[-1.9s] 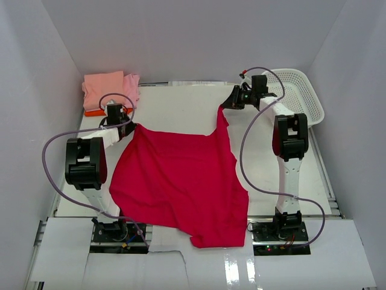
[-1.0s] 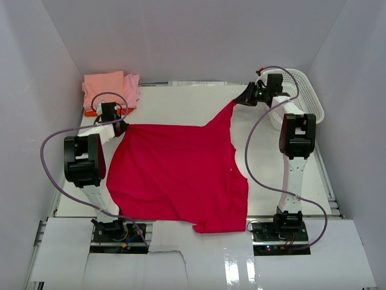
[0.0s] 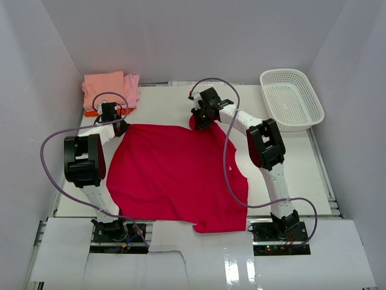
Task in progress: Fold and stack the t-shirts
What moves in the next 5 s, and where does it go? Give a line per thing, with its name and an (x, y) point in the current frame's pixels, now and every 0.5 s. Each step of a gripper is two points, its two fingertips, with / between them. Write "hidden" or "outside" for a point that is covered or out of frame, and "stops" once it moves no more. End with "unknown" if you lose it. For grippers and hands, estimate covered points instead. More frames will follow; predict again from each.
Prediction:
red t-shirt: (179, 174) (179, 175) (179, 175) (178, 173) (173, 169) (171, 168) (168, 154) (167, 150) (169, 171) (169, 172) (201, 147)
robot's left gripper: (126, 129)/(126, 129) (127, 129)/(127, 129) (128, 128)/(128, 128) (123, 121)/(123, 121) (105, 122)/(105, 122) (107, 121)/(107, 121) (97, 101)/(97, 101) (97, 125)/(97, 125) (99, 138)/(99, 138) (97, 138)/(97, 138) (104, 124)/(104, 124)
robot's right gripper: (197, 128)/(197, 128) (205, 122)/(205, 122) (202, 102)/(202, 102) (205, 100)/(205, 100) (214, 97)/(214, 97) (215, 100)/(215, 100) (226, 84)/(226, 84) (223, 130)/(223, 130) (214, 134)/(214, 134) (215, 136)/(215, 136) (279, 65)/(279, 65)

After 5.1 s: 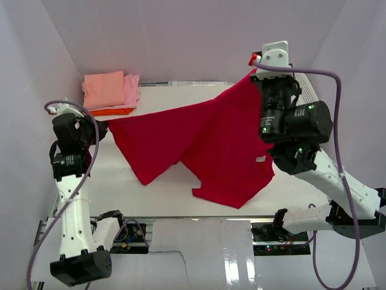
red t-shirt: (208, 141) (204, 101) (223, 112) (244, 128) (235, 148) (226, 169) (217, 190) (211, 187) (204, 185) (200, 179) (199, 174)
robot's left gripper: (105, 123)/(105, 123) (106, 94)/(106, 94) (109, 87)/(109, 87) (91, 102)/(91, 102) (68, 141)/(68, 141) (56, 148)/(56, 148) (79, 141)/(79, 141) (101, 140)/(101, 140) (114, 144)/(114, 144) (128, 131)/(128, 131) (131, 119)/(131, 119)
robot's right gripper: (282, 57)/(282, 57) (318, 20)/(318, 20) (329, 47)/(329, 47) (380, 86)/(380, 86) outside outside (345, 111)/(345, 111) (303, 104)/(303, 104) (271, 112)/(271, 112) (258, 100)/(258, 100) (251, 94)/(251, 94)

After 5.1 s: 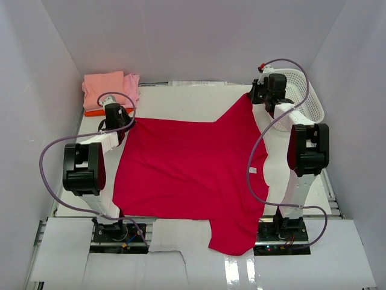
robot's left gripper: (133, 120)/(133, 120) (139, 122)/(139, 122) (137, 119)/(137, 119) (137, 118)/(137, 118) (134, 111)/(136, 110) stops
robot's right gripper: (249, 95)/(249, 95) (239, 97)/(239, 97) (238, 93)/(238, 93) (238, 99)/(238, 99) (239, 97)/(239, 97) (236, 97)/(243, 95) (239, 98)/(245, 97) (239, 100)/(245, 99) (241, 97)/(241, 97) (237, 99)/(243, 99) (239, 101)/(242, 101)

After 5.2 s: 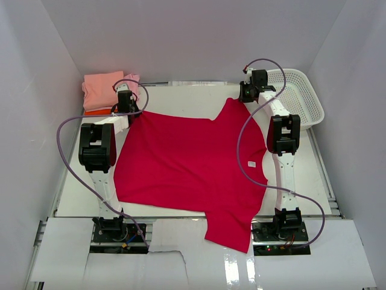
red t-shirt: (196, 168) (196, 168) (196, 168) (197, 167) (197, 168) (196, 168) (196, 167) (195, 168) (195, 170) (194, 174) (194, 176)
robot's left gripper: (136, 112)/(136, 112) (135, 112)/(135, 112) (136, 111)/(136, 111) (136, 114)/(136, 114) (134, 116)/(134, 116) (134, 117)/(134, 117) (131, 107)/(131, 107) (130, 115)/(130, 115) (129, 118)/(129, 118) (129, 123)/(129, 123) (127, 126)/(127, 126)
robot's right gripper: (240, 100)/(241, 100) (241, 100)/(241, 100) (240, 100)/(240, 100) (242, 95)/(242, 95) (242, 107)/(242, 107) (240, 104)/(240, 104) (247, 97)/(247, 97) (246, 110)/(246, 110) (248, 120)/(248, 120) (249, 131)/(249, 131) (246, 141)/(246, 141)

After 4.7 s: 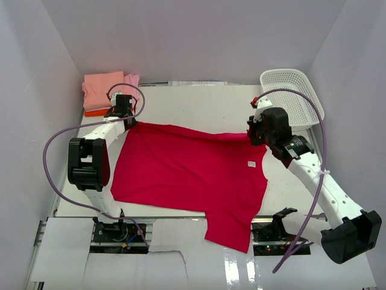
robot's left gripper: (129, 125)/(129, 125) (127, 127)/(127, 127) (123, 129)/(123, 129) (123, 129)/(123, 129) (122, 128)/(122, 128) (122, 129)/(122, 129) (122, 135)/(122, 135) (122, 142)/(122, 142) (122, 148)/(122, 148) (119, 149)/(123, 147) (113, 140)/(125, 135)
robot's right gripper: (248, 134)/(248, 134) (245, 144)/(245, 144) (243, 153)/(243, 153) (243, 160)/(243, 160) (246, 162)/(246, 162) (247, 162)/(247, 162) (245, 168)/(245, 168) (244, 177)/(244, 177) (243, 185)/(243, 185) (235, 191)/(246, 186) (239, 163)/(254, 162)

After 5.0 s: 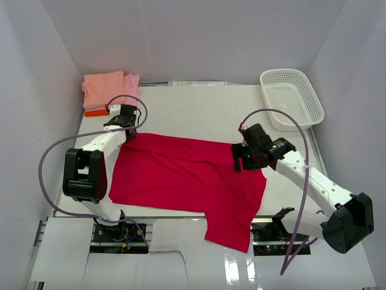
red t-shirt: (194, 181) (194, 181) (194, 181) (194, 181) (194, 181) (194, 181) (194, 181) (194, 181) (194, 179) (197, 173) (199, 164)
robot's left gripper: (114, 143)/(125, 138) (104, 123)/(115, 116) (101, 118)/(113, 111) (101, 119)/(113, 112) (105, 123)/(116, 116) (121, 131)/(130, 125) (124, 136)/(132, 131) (125, 137)/(132, 133) (130, 134)/(131, 133) stops
robot's right gripper: (236, 169)/(251, 166) (245, 154)/(259, 159) (252, 151)/(265, 157) (259, 150)/(264, 153) (260, 150)/(260, 150) (260, 150)/(260, 150) (260, 150)/(260, 150) (259, 150)/(259, 150) (259, 150)/(259, 150) (260, 136)/(260, 136) (256, 125)/(256, 125)

